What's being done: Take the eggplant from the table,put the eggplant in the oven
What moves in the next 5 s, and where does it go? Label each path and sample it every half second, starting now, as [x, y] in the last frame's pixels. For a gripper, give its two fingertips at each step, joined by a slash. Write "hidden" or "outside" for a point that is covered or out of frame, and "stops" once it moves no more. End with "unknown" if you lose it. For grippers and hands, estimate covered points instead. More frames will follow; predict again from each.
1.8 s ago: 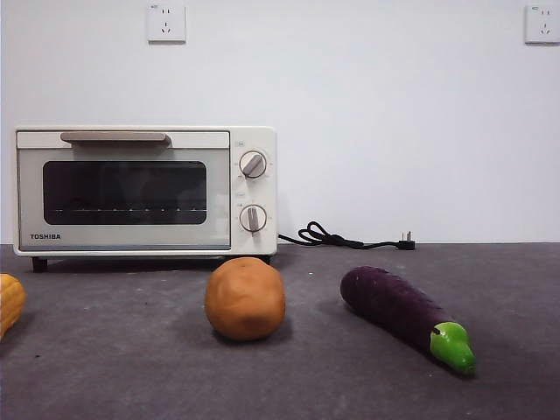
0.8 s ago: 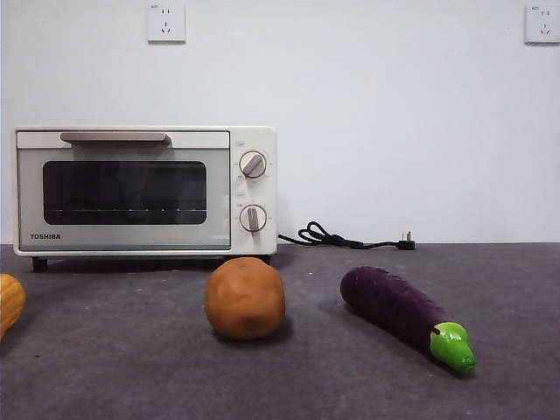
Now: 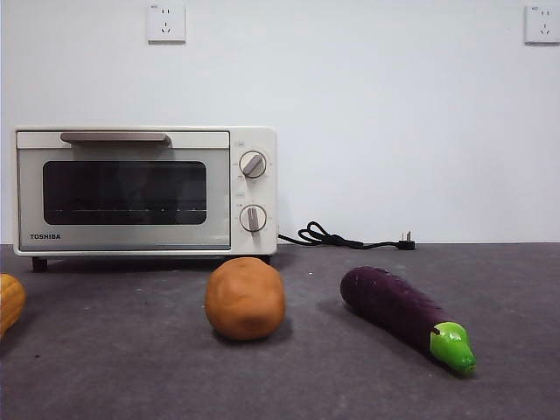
oven door with glass window: [123, 190] [123, 190] [123, 190] [123, 190] [123, 190] [123, 190] [123, 190] [123, 190] [122, 190] [119, 192] [113, 199]
left black gripper: outside outside outside outside outside [75, 97]/[78, 95] [87, 123]/[90, 121] [94, 131]/[97, 129] [111, 134]/[115, 132] [129, 140]/[134, 138] [140, 163]/[145, 160]

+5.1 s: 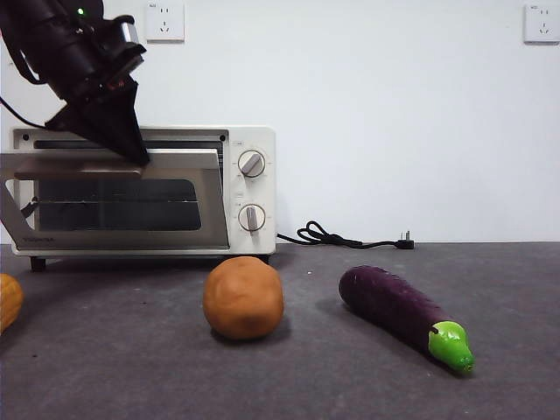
purple eggplant with green stem: [405, 316] [405, 316] [405, 316] [405, 316] [405, 316] [405, 316] [408, 273] [293, 101] [164, 112] [110, 154] [140, 175]
oven door with glass window: [112, 200] [106, 242] [103, 258] stops
right black gripper: outside outside outside [367, 83]/[451, 129] [374, 223]/[468, 253] [408, 334]/[470, 343] [422, 302]/[458, 302] [296, 119]/[323, 140] [149, 118]/[173, 142] [85, 150]/[103, 177] [116, 171]/[128, 195]

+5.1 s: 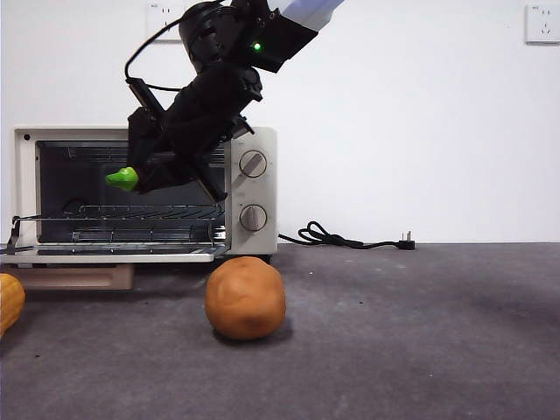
purple eggplant with green stem: [151, 173] [144, 201] stops
right black gripper: [128, 171]/[140, 193] [125, 144]/[151, 189] [98, 124]/[139, 170] outside outside outside outside outside outside outside outside

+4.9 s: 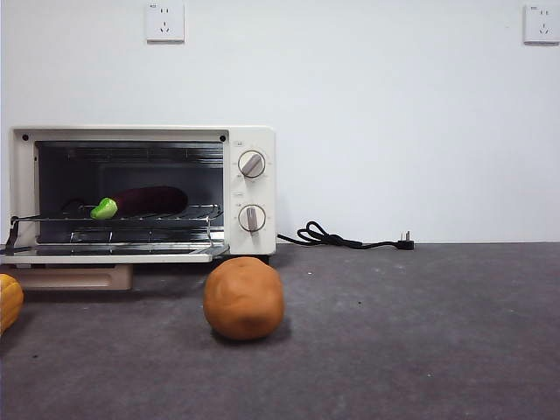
purple eggplant with green stem: [143, 201] [143, 201] [143, 201] [143, 201] [143, 201] [143, 201] hidden [152, 189] [161, 193] [165, 197] [165, 197]
oven door with glass window: [103, 258] [103, 258] [103, 258] [103, 258] [103, 258] [104, 250] [109, 221] [114, 203] [122, 189] stops
left black gripper: outside outside outside outside outside outside outside outside [28, 145]/[30, 141] [47, 119]/[49, 115] [53, 64]/[54, 60]

